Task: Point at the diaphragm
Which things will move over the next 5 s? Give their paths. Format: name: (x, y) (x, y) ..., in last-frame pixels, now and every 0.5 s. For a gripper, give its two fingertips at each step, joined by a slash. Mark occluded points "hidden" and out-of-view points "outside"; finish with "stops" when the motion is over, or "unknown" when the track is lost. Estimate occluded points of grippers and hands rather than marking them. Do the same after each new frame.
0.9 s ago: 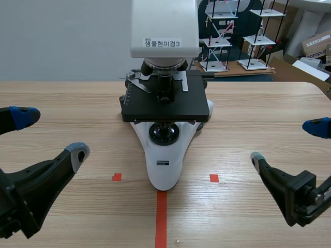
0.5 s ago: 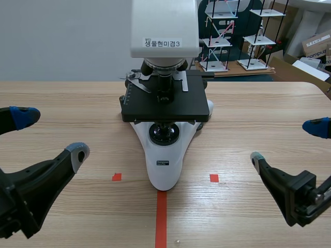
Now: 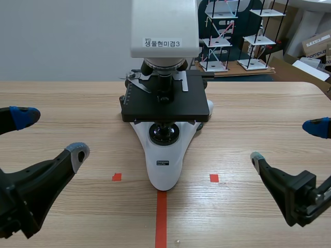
robot's left gripper: (38, 118)/(79, 145) (69, 148)/(71, 149) (92, 173)/(92, 173) (129, 166)/(129, 166) (135, 156)/(135, 156) (141, 152)/(141, 152) stops

